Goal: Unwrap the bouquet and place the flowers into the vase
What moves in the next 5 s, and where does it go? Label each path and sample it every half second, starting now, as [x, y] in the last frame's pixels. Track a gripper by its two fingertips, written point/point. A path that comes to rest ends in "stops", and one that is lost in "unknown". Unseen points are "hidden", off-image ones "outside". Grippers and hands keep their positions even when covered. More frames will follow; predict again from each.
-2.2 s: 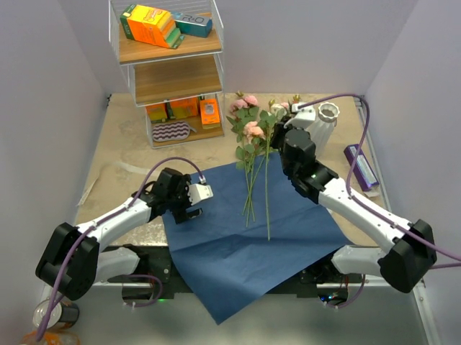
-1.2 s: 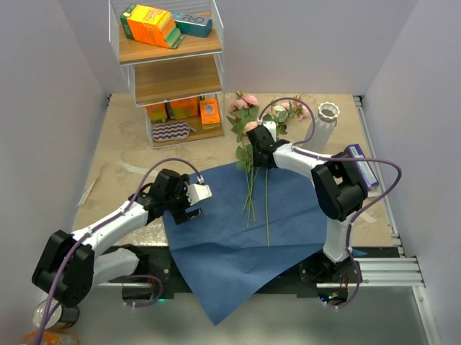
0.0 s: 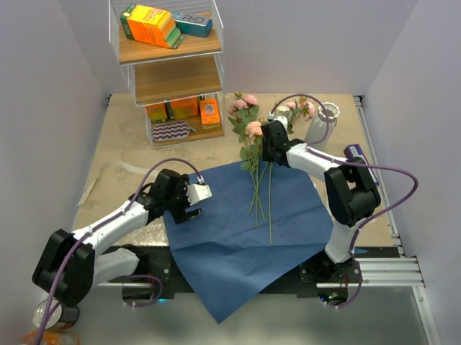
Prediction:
cream white rose stem: [272, 170] [272, 170] [271, 167] [275, 145] [289, 94] [328, 56] [358, 35] [366, 36] [365, 55] [362, 78] [359, 94]
robot's right gripper: [268, 155]/[275, 155] [269, 162]/[276, 162] [267, 159]/[272, 159] [268, 157]/[269, 157] [281, 106]/[281, 106] [318, 57]/[319, 57] [370, 17]/[371, 17] [379, 21]/[380, 22] [367, 42]/[367, 42] [348, 61]/[360, 65] [326, 76]/[357, 84]

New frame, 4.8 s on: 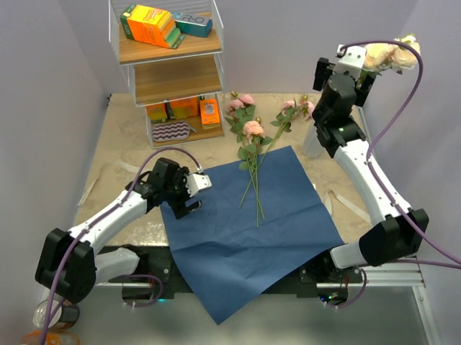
cream white rose stem: [359, 93] [358, 95] [352, 102] [349, 103] stops
robot's right gripper: [332, 72]/[363, 80] [296, 114]/[325, 114] [285, 117]/[318, 113] [231, 145]/[256, 132] [253, 172]/[262, 169] [253, 174]/[259, 172] [251, 173]/[263, 170] [256, 170]/[262, 169] [256, 174]/[264, 173] [258, 175]/[266, 174] [257, 166]/[257, 166]

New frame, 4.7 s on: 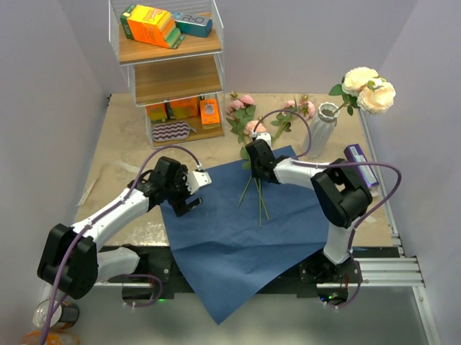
peach rose stem: [258, 168] [257, 165] [262, 114] [286, 59] [313, 40] [330, 36] [333, 40] [332, 44] [334, 44] [332, 52] [334, 68]
robot's left gripper: [180, 186]/[190, 208] [180, 184]/[191, 206] [180, 184]/[191, 206] [181, 184]/[191, 206] [182, 182]/[192, 204] [182, 182]/[191, 204] [182, 177]/[191, 198] [179, 176]/[188, 197] stops
robot's right gripper: [257, 170]/[263, 170] [258, 166]/[258, 166] [263, 121]/[263, 121] [291, 46]/[291, 46] [317, 35]/[317, 35] [340, 33]/[340, 33] [335, 43]/[336, 43] [332, 47]/[332, 47] [339, 41]/[339, 41] [333, 50]/[333, 50] [332, 67]/[345, 69]

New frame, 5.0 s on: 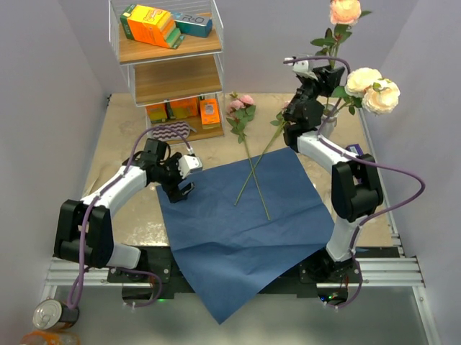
peach rose stem: [333, 67] [337, 78] [339, 88] stops
pink rose stem: [248, 149] [248, 149] [248, 149] [248, 149] [248, 149] [248, 149] [248, 149] [247, 150] [247, 150] [249, 132] [271, 77]
robot's left gripper: [179, 177]/[187, 198] [178, 173]/[187, 194] [176, 172]/[187, 193] [172, 170]/[184, 191] [170, 166]/[182, 189] [171, 167]/[182, 190] [171, 168]/[182, 191] [170, 171]/[181, 193] stops
robot's right gripper: [332, 65]/[343, 66] [326, 93]/[349, 101] [291, 77]/[315, 80] [248, 126]/[273, 127] [251, 143]/[267, 149] [254, 146]/[269, 151] [249, 148]/[262, 148] [239, 146]/[251, 145] [244, 145]/[245, 145] [249, 132]/[250, 132] [267, 73]/[267, 73]

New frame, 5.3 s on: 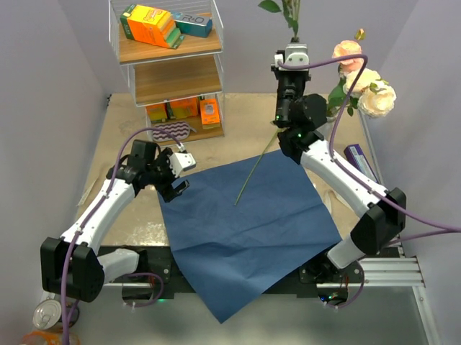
cream white rose stem: [349, 106] [349, 106] [349, 106] [349, 106] [349, 106] [350, 105] [355, 104] [358, 102] [353, 105] stops
pink rose stem: [294, 40] [318, 30] [334, 22] [328, 26] [325, 38] [323, 60] [322, 80] [320, 83] [314, 83] stops
robot's left gripper: [170, 171]/[182, 193] [173, 172]/[183, 194] [174, 173]/[184, 194] [175, 174]/[184, 195] [175, 175]/[185, 196] [174, 172]/[184, 194] [172, 173]/[182, 196] [171, 168]/[182, 191] [171, 162]/[183, 185] [170, 160]/[183, 182] [168, 149]/[183, 172]
robot's right gripper: [295, 38]/[295, 38] [326, 23]/[327, 23] [340, 9]/[340, 9] [331, 16]/[332, 16] [324, 38]/[325, 38] [333, 60]/[336, 61] [332, 76]/[353, 83] [313, 79]/[346, 87] [303, 57]/[341, 61] [249, 56]/[292, 52] [220, 121]/[246, 112]

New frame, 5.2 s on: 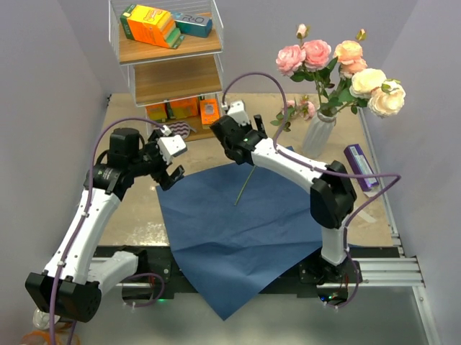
pale pink rose stem: [272, 144] [272, 144] [272, 144] [271, 144] [264, 147] [256, 153] [259, 157] [258, 157] [255, 155] [250, 148] [247, 105]
robot's left gripper: [169, 152]/[184, 175] [170, 155]/[183, 179] [171, 157]/[183, 182] [171, 158]/[182, 182] [170, 160]/[182, 184] [165, 161]/[178, 184] [165, 163]/[177, 187] [164, 164]/[176, 188] [162, 167]/[174, 190] [162, 161]/[174, 184] [162, 161]/[174, 184]
robot's right gripper: [242, 140]/[263, 135] [256, 152]/[271, 153] [253, 148]/[267, 152] [256, 146]/[269, 150] [263, 148]/[263, 148] [251, 159]/[251, 159] [246, 151]/[260, 153] [255, 146]/[265, 149] [258, 149]/[258, 149] [246, 145]/[246, 145] [246, 112]/[246, 112]

